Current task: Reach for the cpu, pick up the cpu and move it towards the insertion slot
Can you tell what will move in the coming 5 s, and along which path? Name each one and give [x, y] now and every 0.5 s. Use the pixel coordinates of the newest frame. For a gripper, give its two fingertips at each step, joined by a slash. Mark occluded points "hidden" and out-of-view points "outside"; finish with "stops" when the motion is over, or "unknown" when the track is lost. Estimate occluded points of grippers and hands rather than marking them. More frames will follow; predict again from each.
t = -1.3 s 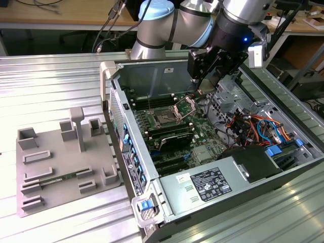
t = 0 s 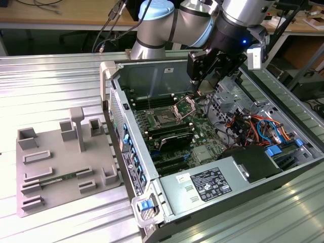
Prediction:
gripper: [210, 88]/[194, 90] [209, 88]/[194, 90] [209, 89]/[194, 91] [209, 89]/[194, 91] [209, 89]/[194, 92] [208, 90]/[193, 92] [208, 90]/[193, 92] [208, 91]/[193, 93] [208, 91]/[193, 93] [208, 92]/[193, 94] [207, 94]/[192, 96]

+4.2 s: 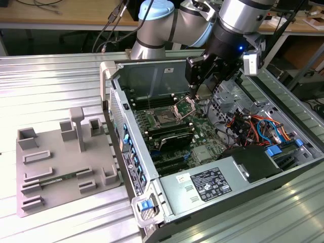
square CPU chip: [203, 92] [203, 93] [202, 94] [202, 94] [201, 95] [201, 96] stops
gripper: [208, 91]/[193, 94] [207, 92]/[192, 94] [206, 94]/[191, 97] [206, 95]/[191, 97] [206, 95]/[191, 98] [206, 96]/[191, 98] stops

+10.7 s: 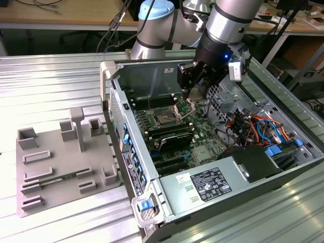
square CPU chip: [195, 95] [194, 94] [193, 93] [193, 92] [192, 92] [192, 91] [191, 91] [191, 90] stops
gripper: [199, 95]/[185, 97] [198, 94]/[184, 96] [198, 93]/[184, 95] [197, 93]/[183, 95] [197, 92]/[183, 94] [196, 92]/[182, 94] [196, 91]/[182, 93] [195, 91]/[182, 93] stops

